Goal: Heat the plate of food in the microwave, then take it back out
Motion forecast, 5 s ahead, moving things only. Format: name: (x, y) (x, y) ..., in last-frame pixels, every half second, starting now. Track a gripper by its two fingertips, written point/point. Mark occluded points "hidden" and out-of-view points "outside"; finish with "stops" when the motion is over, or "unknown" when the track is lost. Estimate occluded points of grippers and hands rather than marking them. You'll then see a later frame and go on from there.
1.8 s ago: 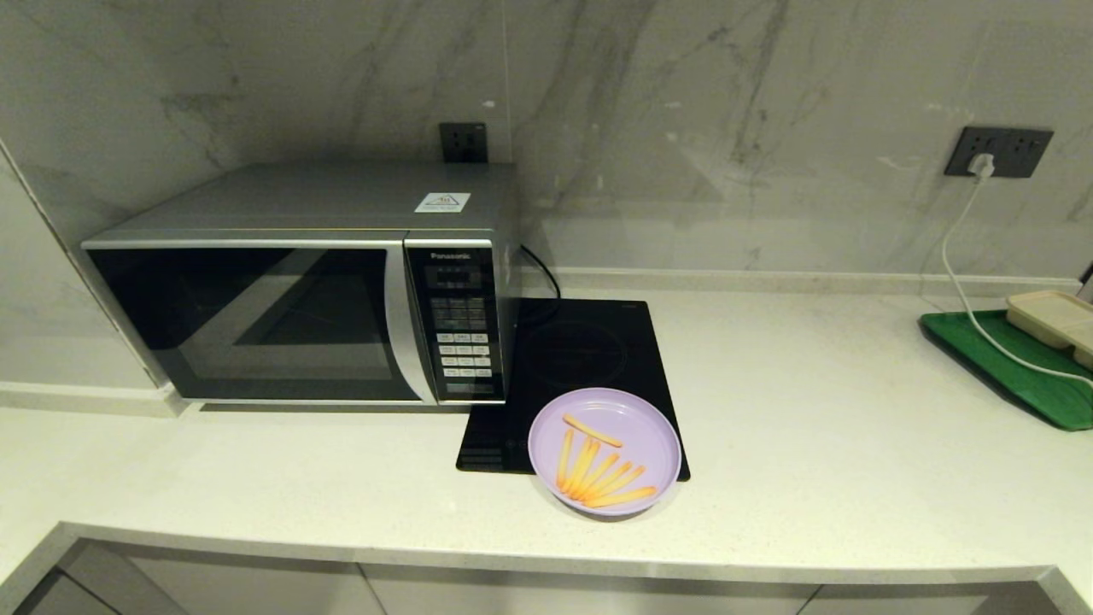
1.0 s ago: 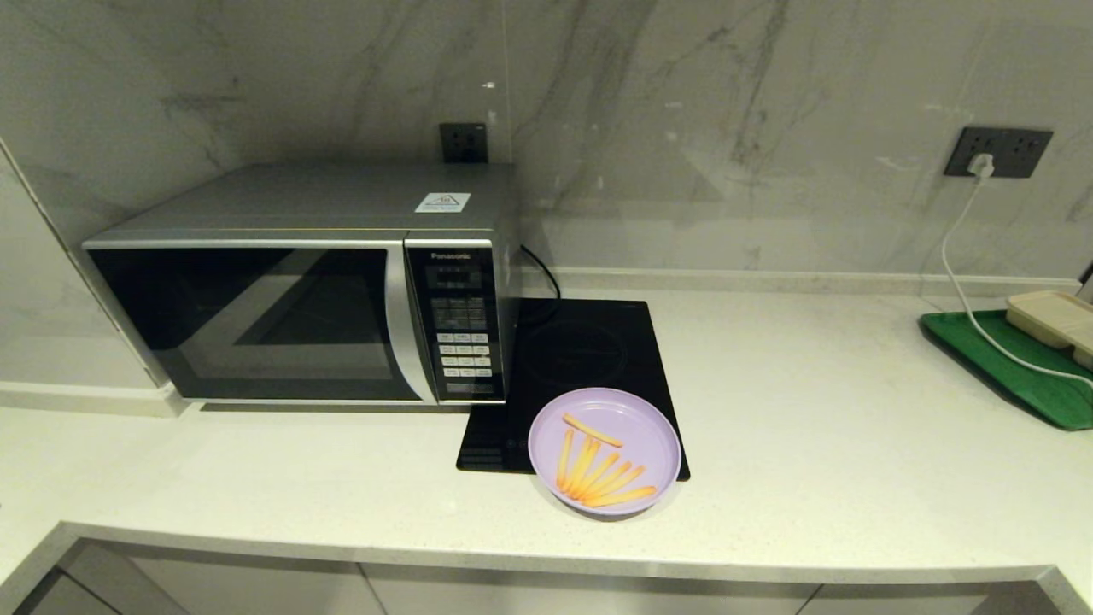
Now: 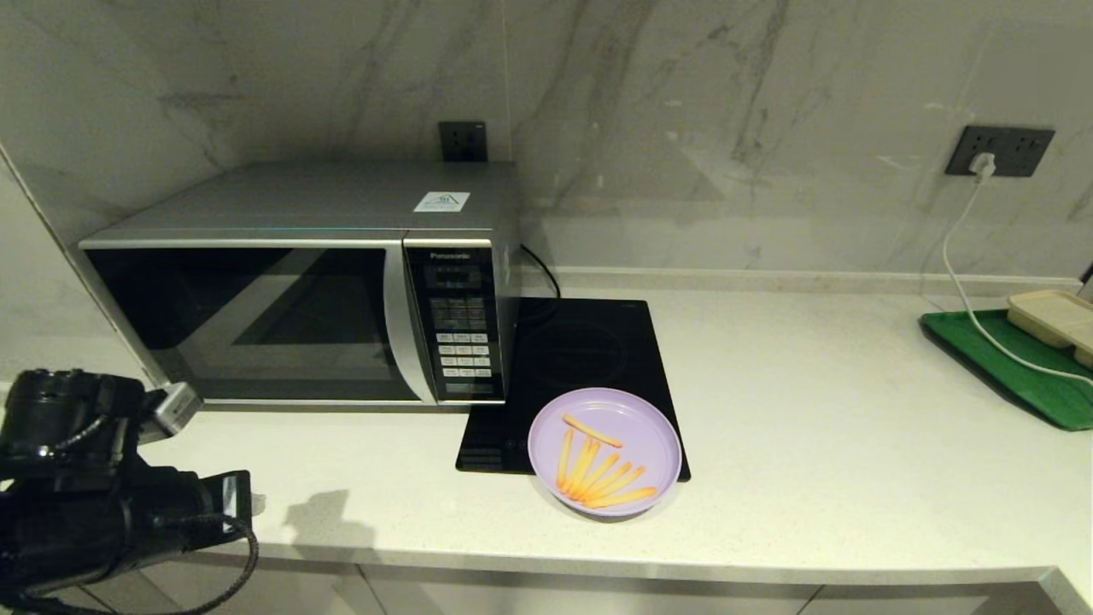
robot's left gripper: (258, 496)/(260, 496) (236, 516)/(239, 516) (255, 501)/(257, 500) (259, 511)/(261, 510) (268, 507)/(271, 506) (271, 507)/(274, 506) (275, 464)/(277, 463) (279, 421)/(316, 400) (325, 368)/(362, 353) (355, 370)/(385, 364) (368, 365)/(390, 371)

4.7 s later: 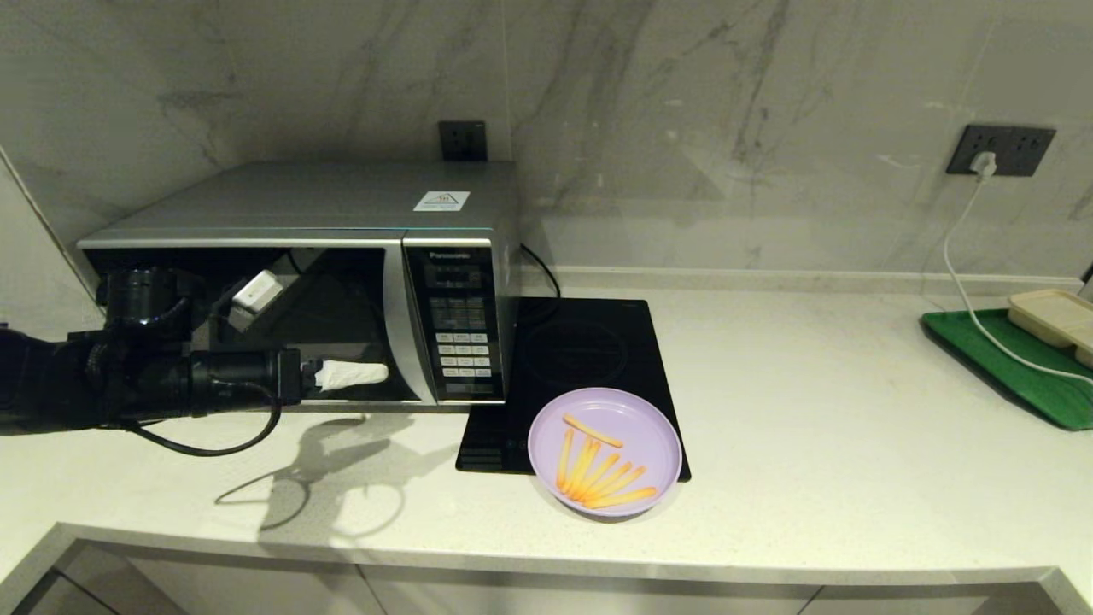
robot's left gripper: (361, 369)/(388, 368) (369, 363)/(392, 369) (373, 358)/(396, 374) (385, 350)/(408, 371) (392, 342)/(417, 363) (403, 345)/(427, 365) (408, 346)/(434, 352) (415, 355)/(441, 358) (422, 355)/(442, 361) (432, 355)/(436, 367) (428, 360)/(427, 371)

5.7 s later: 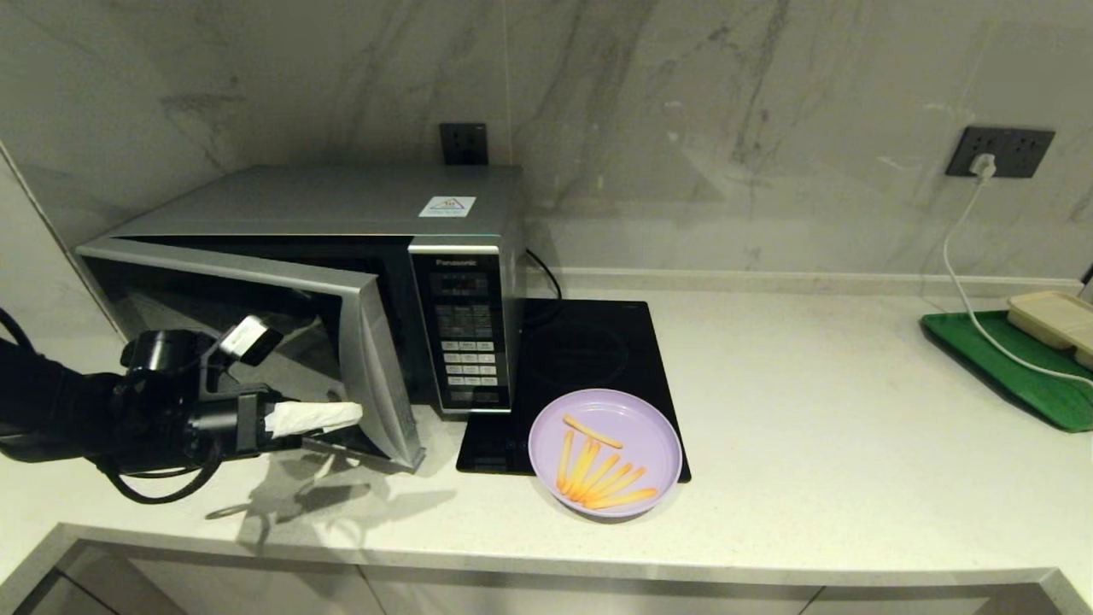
microwave door: (254, 350) (254, 351) (254, 352) (254, 352) (254, 352) (254, 352) (254, 352) (243, 362) (190, 402) (112, 442) (71, 450)
robot's left gripper: (383, 417)/(366, 412) (320, 429)/(317, 430) (165, 504)/(231, 505) (68, 446)/(87, 447) (164, 246)/(167, 245) (287, 236)/(290, 236) (322, 243)/(325, 243) (338, 256)/(340, 256) (238, 291)/(241, 291) (196, 287)/(200, 287) (282, 333)/(285, 333)

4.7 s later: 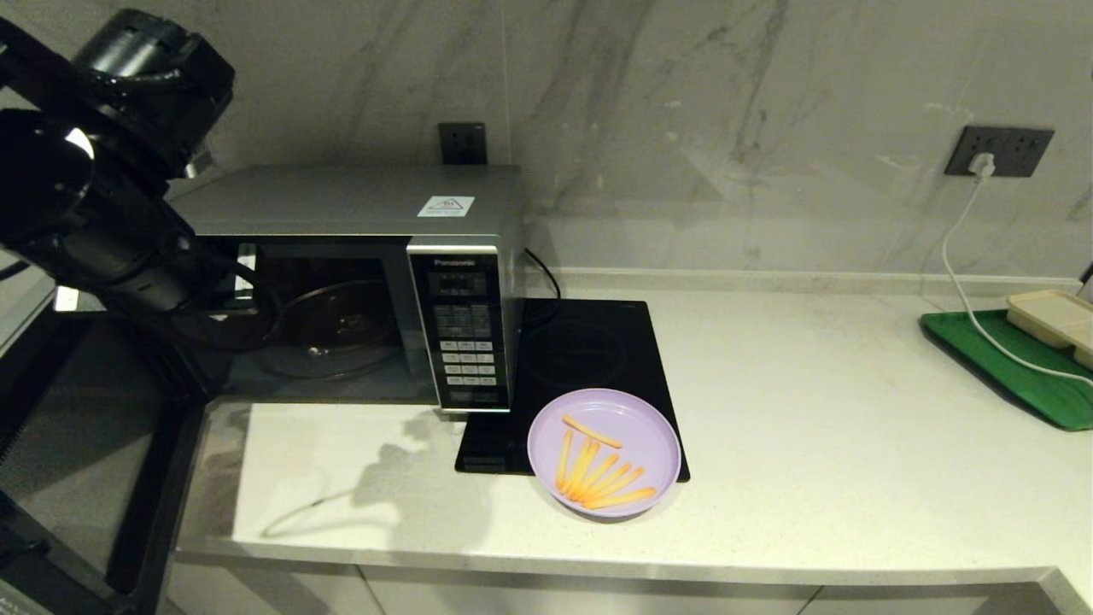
microwave door: (77, 454) (67, 447) (62, 444) (61, 444) (53, 439) (47, 431) (40, 423) (38, 420) (44, 429) stops
robot's left gripper: (222, 300)/(225, 300) (342, 353)/(344, 353) (153, 344)/(157, 343) (17, 375)/(21, 374) outside outside outside outside outside outside (202, 371)/(205, 371)

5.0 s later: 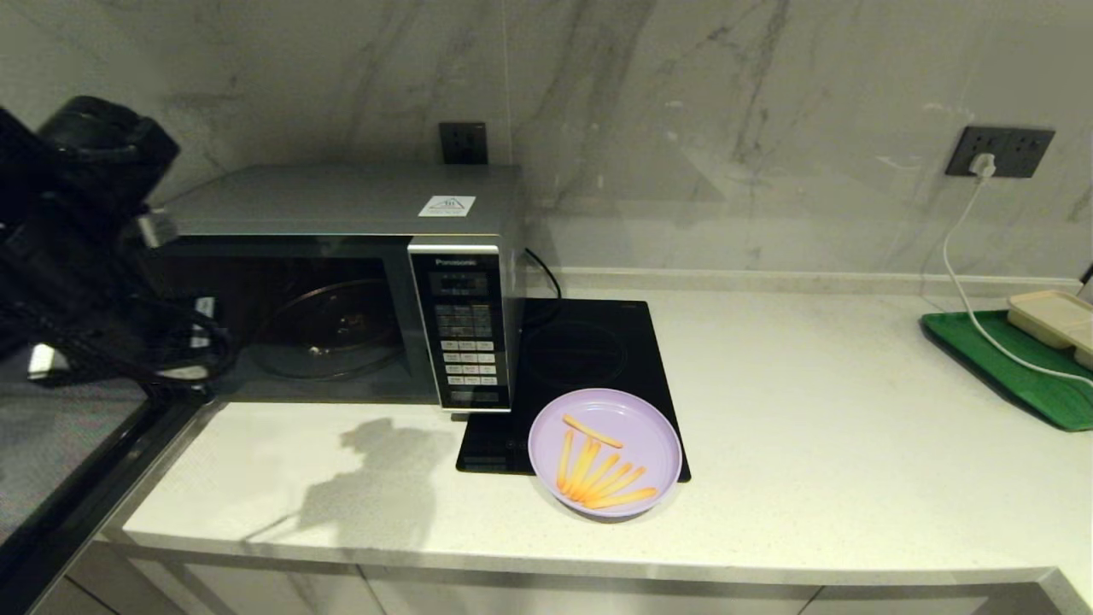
robot's left gripper: (202, 371)/(205, 371) (445, 431)/(448, 431) (524, 461)/(527, 460) (520, 437)/(532, 435) (498, 450)/(553, 441) (488, 461)/(560, 449) (479, 470)/(556, 456) (475, 477)/(554, 464) (472, 483)/(551, 470) (473, 482)/(553, 470) (490, 470)/(569, 458)

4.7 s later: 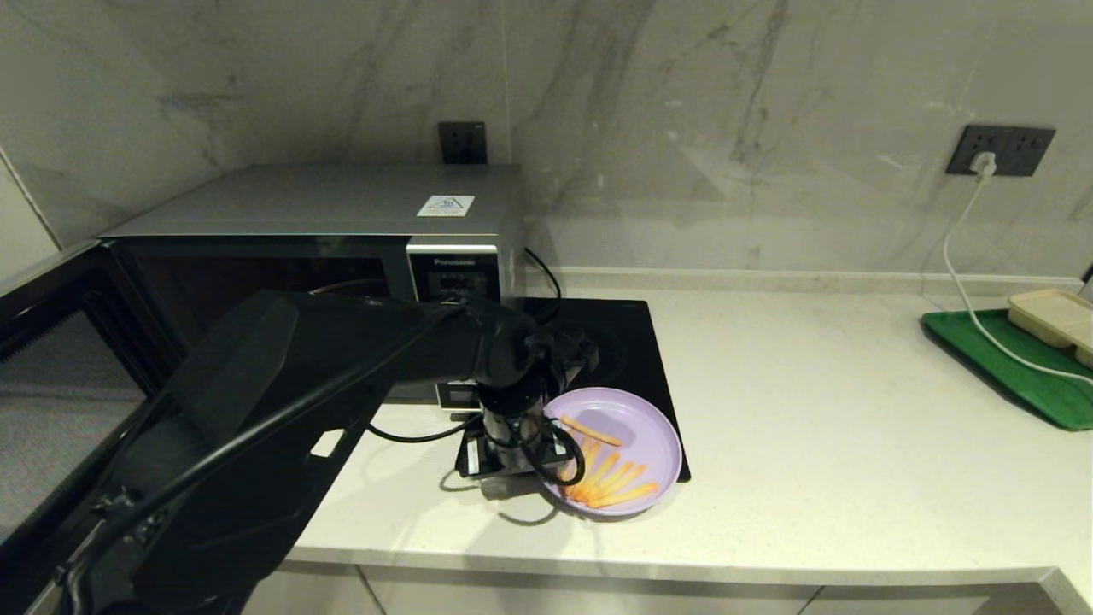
purple plate of fries: (605, 451) (602, 453) (599, 456) (596, 458) (594, 458) (596, 456) (602, 452) (599, 449) (570, 449) (501, 443) (433, 438)
robot's left gripper: (481, 478)/(561, 466) (487, 468)/(566, 455) (491, 466)/(551, 455) (521, 464)/(527, 463) (522, 462)/(528, 461) (530, 457)/(533, 456) (528, 458)/(531, 456) (524, 446)/(528, 444) (490, 460)/(493, 458) (424, 456)/(427, 454) (347, 470)/(350, 467)

